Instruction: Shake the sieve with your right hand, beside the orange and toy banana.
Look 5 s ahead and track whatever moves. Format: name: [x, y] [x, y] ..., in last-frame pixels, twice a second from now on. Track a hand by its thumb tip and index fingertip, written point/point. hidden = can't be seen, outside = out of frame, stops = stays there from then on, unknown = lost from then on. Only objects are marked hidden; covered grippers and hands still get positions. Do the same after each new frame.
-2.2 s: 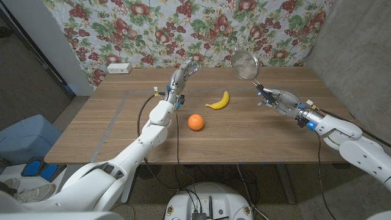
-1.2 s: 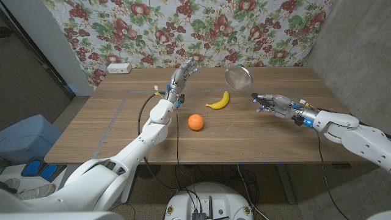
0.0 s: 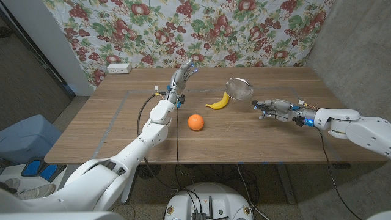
metal sieve with black handle: [244, 94] [247, 86] [250, 77] [253, 68] [250, 75] [247, 86] [247, 91] [247, 90] [252, 81] [258, 70] [259, 68]
right robot hand: [260, 118]/[255, 108] [260, 112]/[257, 102] [260, 107]/[258, 96] [260, 101]/[260, 90] [259, 106]/[259, 94] [259, 112]/[256, 101] [260, 115]/[256, 106] [260, 115]/[256, 105] [261, 109]/[259, 98] [262, 103]/[264, 92] [262, 101]/[265, 90]

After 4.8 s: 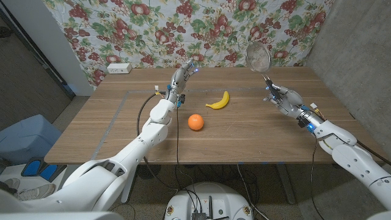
metal sieve with black handle: [262, 65] [254, 73] [247, 81] [241, 91] [241, 92] [245, 84] [251, 74] [253, 70] [250, 75] [246, 83] [244, 90]
right robot hand: [264, 100]/[267, 89] [260, 104]/[261, 93] [256, 108]/[255, 97] [255, 114]/[251, 104] [255, 115]/[251, 105] [256, 109]/[254, 99] [257, 103]/[257, 92] [258, 101]/[259, 89] [257, 104]/[257, 92] [257, 109]/[254, 99] [257, 113]/[252, 103]

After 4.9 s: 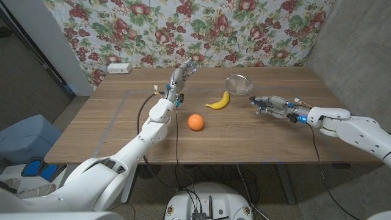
metal sieve with black handle: [244, 90] [243, 90] [242, 85] [246, 70] [249, 65] [246, 72] [243, 82] [241, 86] [242, 83] [245, 74] [248, 67]
right robot hand: [257, 113]/[252, 103] [257, 114]/[252, 104] [254, 109]/[251, 99] [254, 100]/[254, 89] [255, 97]/[257, 86] [254, 101]/[254, 90] [255, 106]/[251, 96] [255, 110]/[251, 100] [255, 108]/[251, 98] [254, 102]/[252, 92] [254, 98]/[254, 87]

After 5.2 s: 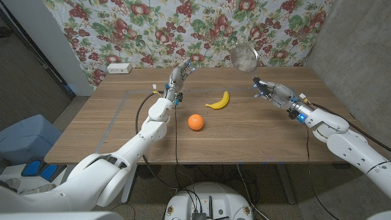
metal sieve with black handle: [249, 65] [249, 66] [249, 73] [250, 82] [252, 89] [255, 95] [258, 100] [260, 103] [258, 101] stops
left robot hand: [194, 69]/[191, 60] [187, 67]/[185, 59] [185, 67]/[182, 58] [187, 67]/[184, 59] stops
right robot hand: [255, 97]/[255, 86] [255, 97]/[255, 86] [257, 101]/[254, 91] [260, 107]/[256, 97] [263, 112]/[258, 103] [266, 118]/[261, 108] [269, 122]/[265, 112] [271, 125]/[266, 116] [269, 125]/[267, 113] [268, 122]/[268, 109] [269, 116]/[269, 103]

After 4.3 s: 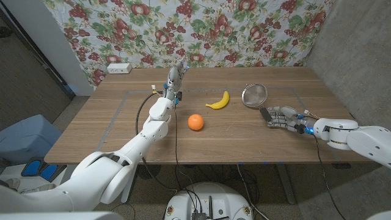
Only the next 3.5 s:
left robot hand: [189, 68]/[185, 59] [188, 67]/[184, 58] [187, 67]/[183, 58] [187, 67]/[183, 58] [186, 67]/[182, 59] [185, 70]/[181, 60] [184, 74]/[180, 64] [183, 76]/[180, 65]
right robot hand: [268, 125]/[267, 111] [269, 118]/[269, 105] [270, 112]/[270, 99] [268, 105]/[271, 92] [267, 96]/[272, 84] [267, 89]/[274, 78] [270, 85]/[277, 75] [272, 82]/[280, 73]

